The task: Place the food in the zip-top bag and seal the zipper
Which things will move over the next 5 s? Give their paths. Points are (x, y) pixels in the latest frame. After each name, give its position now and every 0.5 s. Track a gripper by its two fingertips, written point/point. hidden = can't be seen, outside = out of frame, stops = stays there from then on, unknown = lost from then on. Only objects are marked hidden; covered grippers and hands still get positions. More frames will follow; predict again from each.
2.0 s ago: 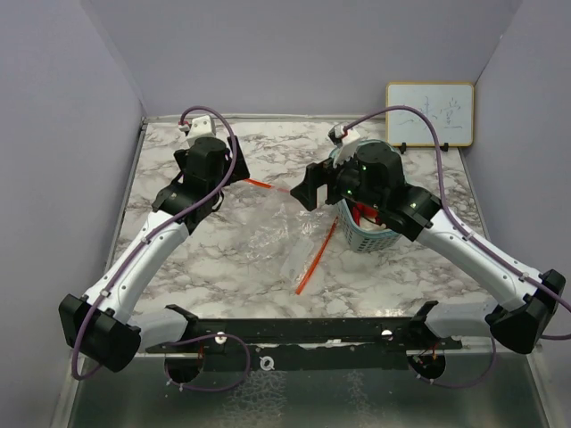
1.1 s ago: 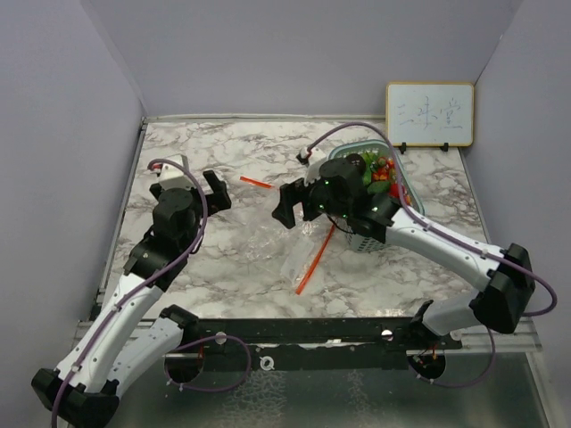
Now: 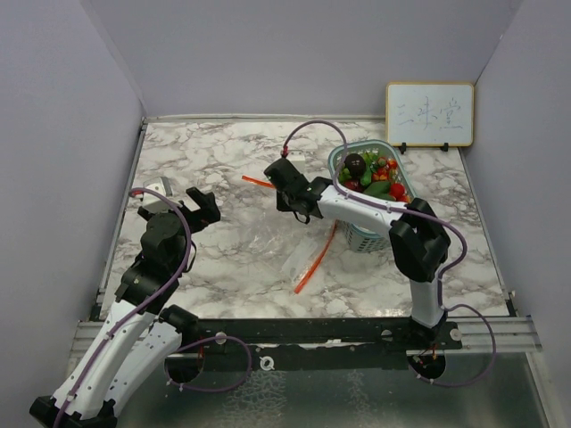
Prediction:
clear zip-top bag with orange zipper: (287, 243) (286, 196) (300, 201) (314, 226) (325, 246) (306, 235) (300, 224) (310, 213) (300, 217) (280, 226) (279, 220)
robot's left gripper: (181, 204)/(212, 193) (191, 202)/(222, 194) (227, 192)/(249, 197) (255, 192)/(262, 205) (263, 196)/(253, 215) (281, 204)/(269, 221) (275, 219)/(275, 220) (283, 214)/(283, 214) (259, 202)/(260, 202) (255, 190)/(255, 190) (258, 191)/(258, 191)
robot's right gripper: (282, 202)/(285, 202) (290, 176)/(291, 175) (323, 166)/(324, 165) (339, 187)/(338, 184) (333, 211)/(332, 207) (304, 200)/(303, 197) (304, 175)/(304, 173) (326, 165)/(347, 144) (351, 162)/(382, 149) (293, 225)/(310, 210) (255, 246)/(273, 228)

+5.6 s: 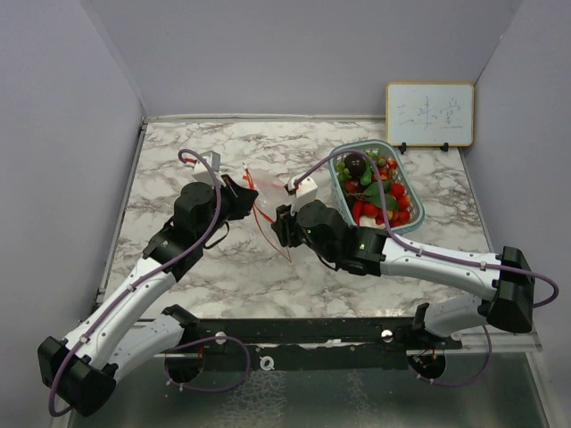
clear zip-top bag with orange zipper: (278, 212) (281, 211) (281, 214) (282, 213) (279, 205) (276, 205) (276, 202) (272, 188) (271, 197) (276, 226) (273, 222)
robot's left gripper: (256, 191)/(256, 191) (259, 191)/(259, 191) (258, 199)/(269, 198) (254, 207)/(270, 205) (255, 210)/(270, 206) (264, 201)/(275, 196) (269, 207)/(276, 204) (266, 199)/(266, 199) (251, 214)/(251, 214) (257, 227)/(257, 227) (266, 223)/(266, 223)
robot's right gripper: (273, 223)/(284, 218) (277, 222)/(278, 222) (285, 211)/(287, 210) (288, 207)/(290, 206) (283, 201)/(285, 201) (282, 203)/(284, 203) (283, 205)/(285, 204) (301, 200)/(303, 200) (313, 211)/(318, 211) (289, 216)/(317, 209) (283, 213)/(311, 203)

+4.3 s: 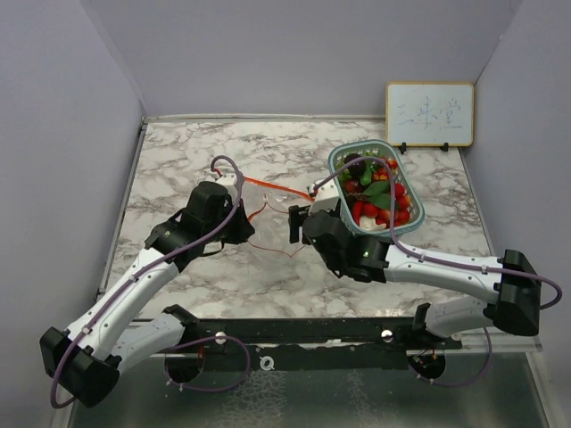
clear zip-top bag with orange zipper: (277, 228) (272, 220) (276, 223) (278, 210) (287, 216) stops
dark purple round fruit: (354, 165) (354, 165) (354, 165) (354, 165) (354, 165) hidden hidden hidden (302, 181) (293, 195) (279, 222)
robot's left gripper: (254, 230)/(254, 230) (262, 223)/(262, 223) (260, 225)/(260, 225) (247, 216)/(247, 216) (260, 206)/(260, 206) (262, 201)/(263, 201) (264, 201)/(264, 201) (264, 201)/(264, 201) (266, 201)/(266, 201) stops
robot's right gripper: (290, 217)/(316, 211) (285, 216)/(313, 206) (299, 196)/(327, 191) (299, 211)/(322, 200) (295, 202)/(323, 183) (326, 164)/(362, 161) (335, 166)/(367, 165) (349, 167)/(362, 167) (336, 157)/(352, 152) (291, 204)/(302, 193) (293, 202)/(318, 184)

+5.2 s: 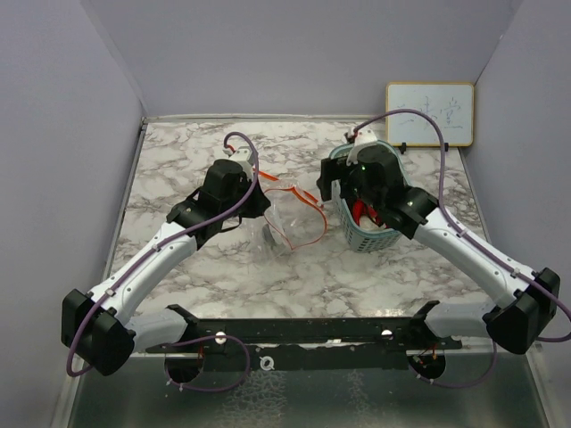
clear zip-top bag with orange zipper: (292, 219) (292, 219) (292, 219) (292, 219) (292, 219) (292, 219) (292, 219) (292, 219) (292, 218) (292, 216) (296, 207)
dark purple round fruit: (273, 235) (273, 235) (273, 235) (273, 235) (273, 235) (273, 235) (273, 235) (273, 235) (275, 233) (279, 230) (297, 222)
red chili pepper: hidden hidden hidden hidden (339, 172) (316, 201) (308, 221) (304, 234) (305, 235) (306, 235) (305, 220)
robot's right gripper: (319, 180)/(353, 172) (359, 166)/(390, 167) (377, 161)/(388, 161) (380, 150)/(389, 150) (364, 159)/(371, 155) (321, 204)/(326, 199) (309, 208)/(330, 191) (317, 205)/(342, 193) (305, 219)/(324, 210) (310, 214)/(317, 212) (310, 186)/(317, 184)

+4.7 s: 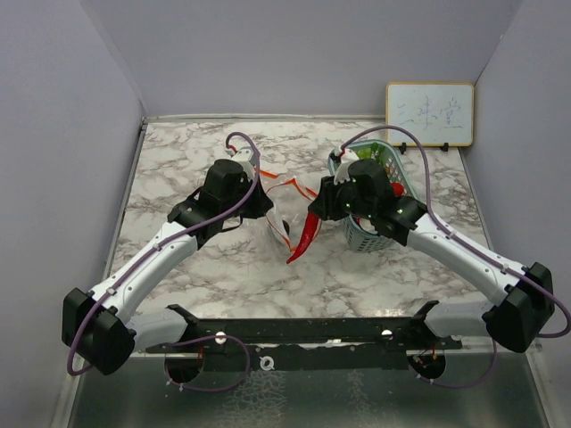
clear zip-top bag with orange zipper: (293, 215) (299, 202) (301, 205) (302, 206) (294, 200) (289, 197) (291, 201) (294, 206) (296, 210) stops
clear zip-top bag with orange zipper: (276, 216) (283, 203) stops
dark purple round fruit: (280, 229) (309, 217) (305, 224) (298, 230) (281, 224) (267, 219) (274, 225) (280, 232) (285, 237) (281, 239) (280, 237)
red chili pepper: (306, 235) (304, 210) (308, 206) (312, 205) (299, 214) (286, 220) (289, 221) (291, 223) (293, 224) (291, 230) (291, 230)
white garlic bulb: (370, 224) (370, 224) (370, 224) (370, 224) (370, 224) (366, 222) (346, 212) (325, 202) (306, 196) (295, 227) (285, 232)
robot's left gripper: (273, 204)/(273, 204) (274, 204)/(274, 204) (287, 210)/(287, 210) (286, 216)/(286, 216) (291, 200)/(291, 200) (281, 187)/(281, 187) (283, 194)/(283, 194) (283, 195)/(283, 195) (283, 198)/(284, 198) stops
robot's right gripper: (310, 207)/(317, 204) (308, 181)/(314, 179) (321, 177)/(327, 176) (323, 174)/(333, 174) (322, 178)/(354, 176) (362, 207)/(398, 211) (375, 222)/(388, 223) (380, 210)/(382, 210) (327, 183)/(329, 183) (313, 191)/(326, 187) (327, 178)/(353, 174)

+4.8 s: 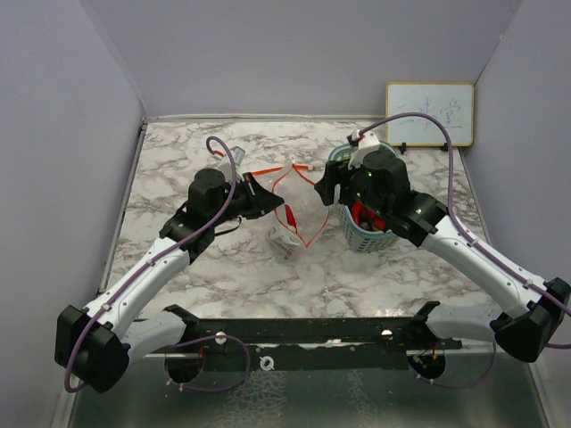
bunch of green grapes: (356, 165) (356, 165) (356, 165) (353, 167) (350, 169) (350, 169) (350, 169) (350, 169) (350, 169) (348, 166) (344, 160)
robot's right gripper: (317, 184)/(342, 177) (348, 171)/(372, 171) (342, 182)/(364, 180) (345, 186)/(356, 186) (355, 165)/(369, 165) (308, 179)/(317, 171) (292, 193)/(308, 181) (301, 185)/(329, 169) (343, 176)/(376, 172) (364, 181)/(370, 180) (369, 158)/(377, 157)

